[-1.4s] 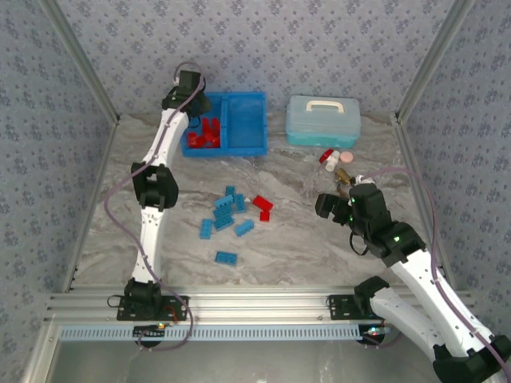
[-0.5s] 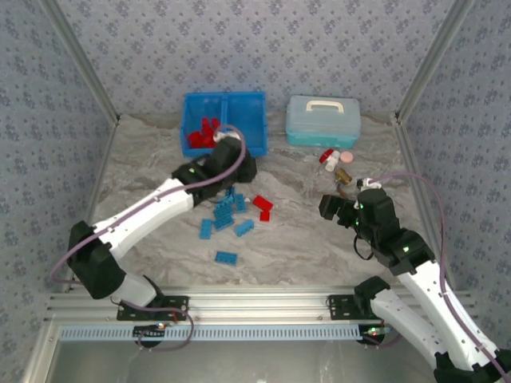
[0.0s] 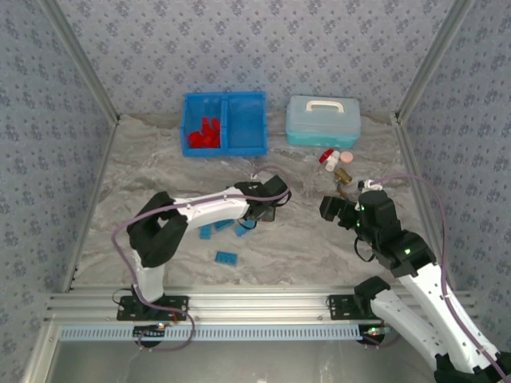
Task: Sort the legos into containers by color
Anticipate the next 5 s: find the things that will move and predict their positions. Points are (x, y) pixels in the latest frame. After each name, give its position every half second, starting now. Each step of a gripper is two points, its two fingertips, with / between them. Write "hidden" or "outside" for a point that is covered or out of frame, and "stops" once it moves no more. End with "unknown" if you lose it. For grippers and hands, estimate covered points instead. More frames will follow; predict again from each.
robot's left gripper: (249, 210)/(266, 211) (255, 216)/(267, 218) (254, 209)/(262, 210) (198, 135)/(207, 133) (193, 108)/(201, 106) (188, 105)/(205, 101) (206, 119)/(223, 111) (239, 195)/(254, 183) (256, 202)/(272, 188) (258, 202)/(271, 192) (259, 207)/(276, 193)

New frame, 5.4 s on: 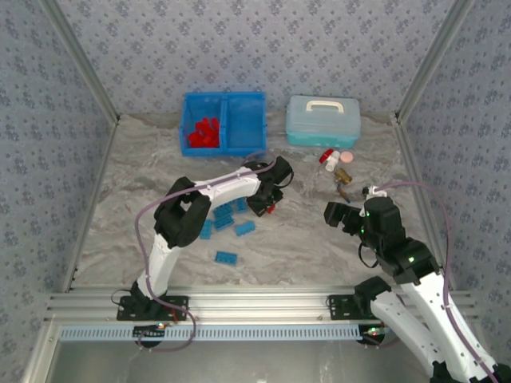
long red lego brick: (266, 205) (258, 198) (244, 175) (228, 149) (212, 123) (209, 117) stops
blue lego brick: (223, 211) (223, 211) (223, 211) (223, 211) (223, 211) (223, 211) (223, 211) (221, 211) (216, 210) (211, 208) (211, 208)
robot's left gripper: (261, 211)/(271, 202) (257, 207)/(263, 203) (203, 126)/(210, 121) (199, 102)/(205, 98) (192, 96)/(209, 86) (175, 140)/(199, 129) (167, 216)/(197, 212) (166, 217)/(196, 218) (165, 216)/(195, 217) (163, 215)/(194, 216) (173, 213)/(200, 218)
robot's right gripper: (331, 206)/(359, 214) (331, 206)/(360, 213) (329, 203)/(357, 211) (326, 202)/(355, 209) (324, 201)/(352, 208) (266, 196)/(289, 190) (234, 210)/(248, 204) (233, 206)/(244, 202) (236, 208)/(249, 203) (239, 200)/(245, 197) (240, 128)/(247, 127)

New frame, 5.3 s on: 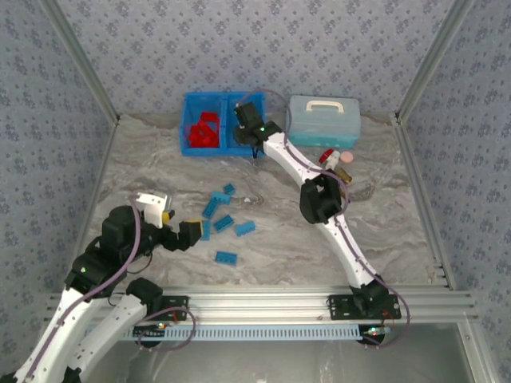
robot's right gripper: (240, 133)/(247, 132) (234, 130)/(246, 128) (238, 170)/(254, 163) (236, 229)/(261, 213) (232, 234)/(257, 221) (237, 233)/(253, 226) (235, 163)/(253, 159) (228, 129)/(244, 126) (230, 137)/(248, 134) (227, 132)/(248, 126) (219, 203)/(241, 185)

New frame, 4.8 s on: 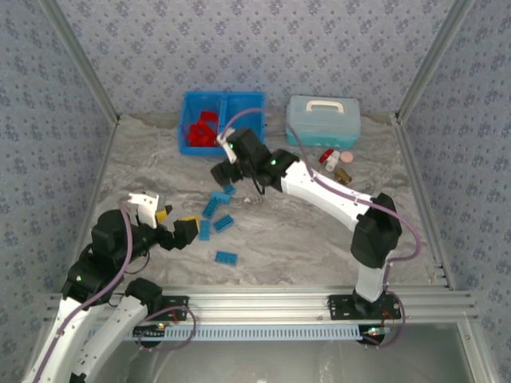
blue lego brick: (224, 223) (224, 223) hidden hidden hidden hidden hidden hidden (248, 138) stops
robot's right gripper: (219, 170)/(240, 156) (215, 224)/(236, 206) (214, 231)/(236, 215) (218, 229)/(232, 219) (224, 167)/(240, 160) (228, 120)/(243, 116) (230, 121)/(247, 116) (226, 123)/(248, 116) (222, 218)/(239, 195) (221, 267)/(234, 240) (226, 267)/(232, 252)

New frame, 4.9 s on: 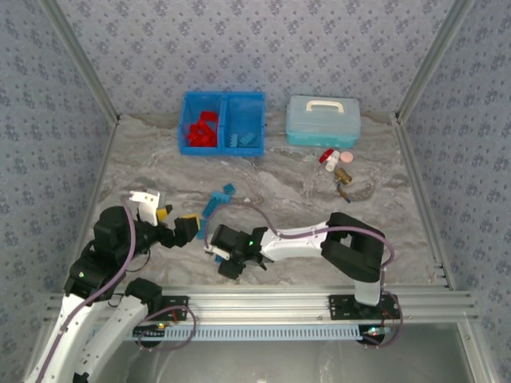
blue lego brick: (226, 258) (226, 200) (225, 146) hidden hidden (241, 128) hidden (241, 128) stops
robot's right gripper: (225, 269)/(233, 252) (225, 251)/(230, 242) (221, 146)/(230, 141) (230, 117)/(239, 115) (228, 117)/(241, 114) (219, 110)/(238, 103) (223, 168)/(240, 158) (221, 181)/(243, 171) (223, 190)/(240, 182) (223, 190)/(235, 185) (228, 186)/(237, 182)

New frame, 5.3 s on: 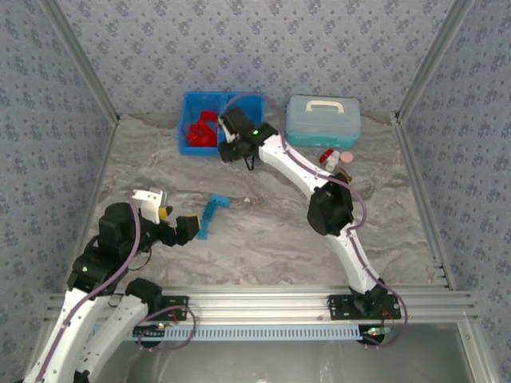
light blue lego brick: (220, 200) (220, 200) (220, 200) (220, 200) hidden hidden hidden (223, 167) hidden hidden hidden
robot's right gripper: (226, 154)/(235, 151) (236, 107)/(245, 106) (233, 118)/(246, 115) (219, 142)/(235, 131) (215, 204)/(226, 187) (220, 208)/(229, 194) (224, 205)/(228, 200) (224, 189)/(228, 184) (231, 127)/(237, 124) (236, 129)/(242, 127) (233, 130)/(243, 127)

